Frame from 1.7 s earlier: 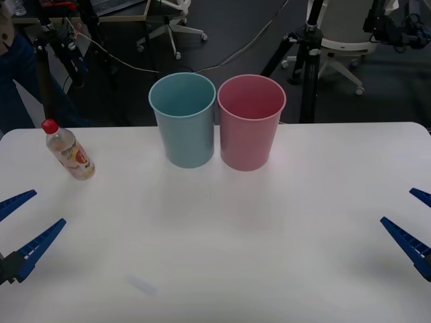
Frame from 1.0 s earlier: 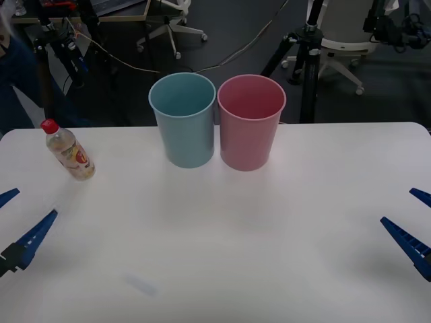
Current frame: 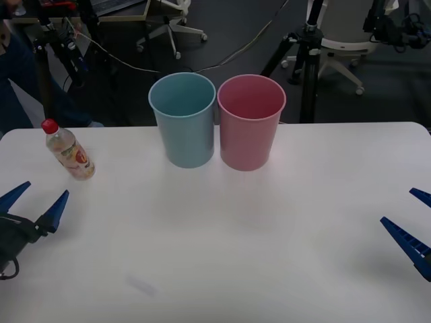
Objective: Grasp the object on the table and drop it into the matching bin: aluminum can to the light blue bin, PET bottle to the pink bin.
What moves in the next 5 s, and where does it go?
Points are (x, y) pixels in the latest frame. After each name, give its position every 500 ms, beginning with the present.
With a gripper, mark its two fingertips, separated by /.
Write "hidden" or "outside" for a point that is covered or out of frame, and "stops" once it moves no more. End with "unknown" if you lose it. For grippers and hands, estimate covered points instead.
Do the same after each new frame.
PET bottle with red cap: (70, 152) (70, 152) (70, 152) (70, 152) (69, 148) (69, 146) (66, 157) (63, 182) (70, 200) (85, 191) (108, 161)
robot's left gripper: (65, 193)/(30, 184) (76, 176)/(41, 172) (83, 154)/(49, 152) (87, 141)/(52, 143) (79, 136)/(60, 138) (75, 135)/(67, 136) (72, 144)/(63, 144) (72, 171)/(63, 169) (83, 191)/(75, 186) (102, 188)/(96, 179) (128, 159)/(122, 148)

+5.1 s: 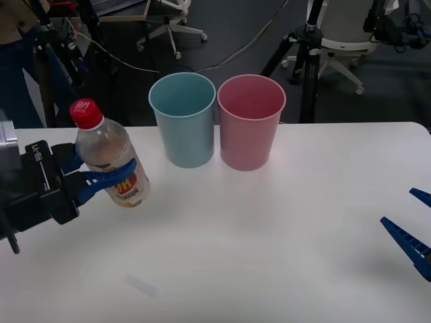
PET bottle with red cap: (112, 156) (155, 104) (185, 60) (212, 33) (238, 34) (258, 43) (262, 48) (257, 97) (250, 130) stops
robot's left gripper: (132, 153)/(126, 143) (175, 101)/(169, 92) (207, 50)/(200, 44) (227, 23)/(219, 19) (257, 22)/(249, 19) (273, 36)/(265, 32) (279, 41)/(269, 37) (292, 45)/(255, 29) (292, 44)/(256, 29) (291, 43)/(255, 28) (266, 53)/(237, 31)

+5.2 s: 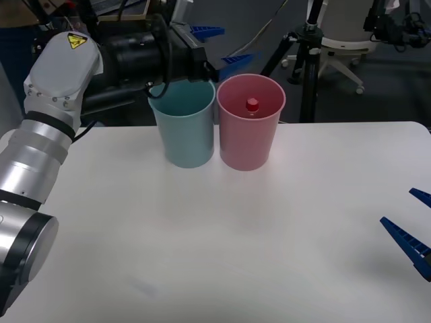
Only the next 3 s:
robot's left gripper: (250, 55)/(224, 31) (202, 71)/(184, 41) (152, 89)/(135, 55) (110, 128)/(92, 86) (77, 167)/(55, 126) (73, 219)/(46, 183) (67, 254)/(39, 220)

